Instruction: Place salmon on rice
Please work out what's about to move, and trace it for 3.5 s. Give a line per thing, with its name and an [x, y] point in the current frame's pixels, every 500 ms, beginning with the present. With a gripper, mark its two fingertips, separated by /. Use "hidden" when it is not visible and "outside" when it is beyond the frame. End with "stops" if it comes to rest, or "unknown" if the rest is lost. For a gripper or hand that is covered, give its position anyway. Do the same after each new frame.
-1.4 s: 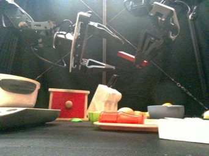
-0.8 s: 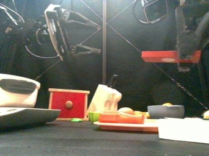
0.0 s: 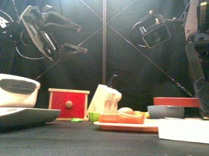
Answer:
red toy salmon slice: [185, 103] [184, 103] [184, 104] [183, 105] [186, 111] [190, 114] stops
white toy rice block: [188, 131] [188, 131] [188, 131] [188, 131] [189, 131] [191, 131] stops
left gripper: [80, 29]/[87, 51] [77, 28]/[84, 50] [74, 27]/[82, 49] [72, 26]/[79, 48] stops
right gripper: [208, 113]/[203, 117] [208, 114]/[203, 117] [208, 115]/[203, 118] [208, 115]/[203, 119] [208, 119]/[206, 121] [208, 120]/[208, 122] [202, 109]/[208, 113] [197, 101]/[208, 107]

